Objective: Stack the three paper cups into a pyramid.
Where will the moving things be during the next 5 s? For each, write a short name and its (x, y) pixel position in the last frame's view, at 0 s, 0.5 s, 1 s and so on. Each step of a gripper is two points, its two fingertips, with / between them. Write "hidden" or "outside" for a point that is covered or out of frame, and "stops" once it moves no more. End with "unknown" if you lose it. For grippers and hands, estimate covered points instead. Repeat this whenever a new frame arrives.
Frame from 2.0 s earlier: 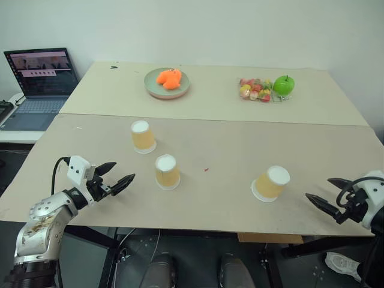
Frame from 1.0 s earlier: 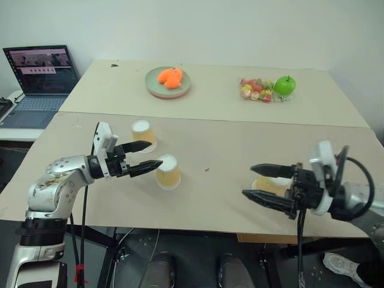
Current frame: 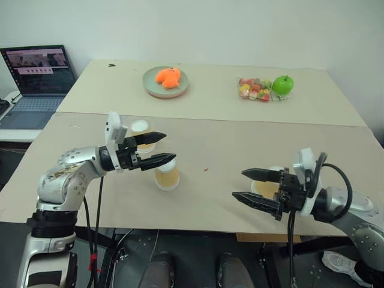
yellow paper cup: (167, 172) (167, 172) (167, 172) (169, 167) (181, 161) (206, 163) (214, 161) (215, 158) stops
left gripper: (166, 135)/(176, 155) (162, 150)/(172, 169) (165, 151)/(175, 171) (166, 152)/(177, 171) (179, 147)/(188, 163) (206, 148)/(213, 165) (212, 144)/(219, 163) (202, 116)/(215, 137) (162, 110)/(181, 125) (133, 103)/(156, 110) (137, 105)/(158, 112)
right gripper: (241, 172)/(232, 193) (242, 170)/(233, 191) (244, 168)/(235, 188) (245, 167)/(235, 187) (246, 169)/(236, 188) (250, 172)/(238, 192) (253, 171)/(240, 191) (252, 169)/(240, 189) (247, 160)/(234, 180) stops

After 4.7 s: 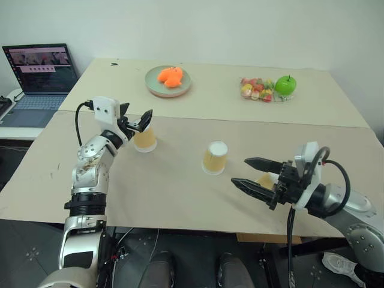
yellow paper cup: (143, 136) (152, 132) (161, 128) (176, 137) (182, 144) (188, 150) (190, 153) stops
left gripper: (130, 103)/(152, 109) (142, 106)/(163, 114) (154, 110)/(173, 119) (173, 122)/(187, 136) (181, 129)/(194, 143) (189, 135)/(200, 149) (191, 120)/(203, 134) (187, 88)/(200, 103) (211, 118)/(216, 142) (223, 139)/(224, 167) (216, 145)/(218, 171)
right gripper: (244, 160)/(231, 179) (245, 160)/(231, 178) (245, 159)/(232, 177) (247, 159)/(233, 177) (249, 159)/(234, 177) (250, 160)/(235, 178) (251, 159)/(235, 177) (253, 158)/(238, 175) (289, 176)/(270, 188) (306, 185)/(284, 195) (292, 178)/(273, 188)

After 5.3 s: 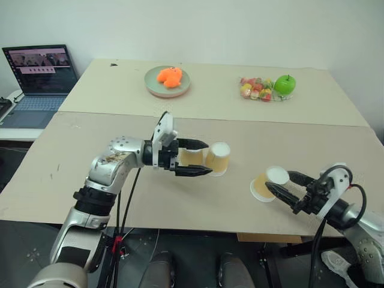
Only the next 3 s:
yellow paper cup: (269, 184) (267, 151) (266, 118) (222, 132) (212, 133) (208, 133) (209, 134)
left gripper: (209, 146)/(213, 170) (191, 145)/(198, 168) (173, 144)/(182, 165) (171, 144)/(182, 164) (165, 141)/(179, 160) (162, 135)/(177, 153) (158, 126)/(173, 141)
right gripper: (283, 172)/(265, 183) (280, 135)/(263, 150) (278, 99)/(260, 118) (230, 111)/(218, 132) (217, 113)/(208, 134) (223, 106)/(216, 126) (248, 89)/(244, 108)

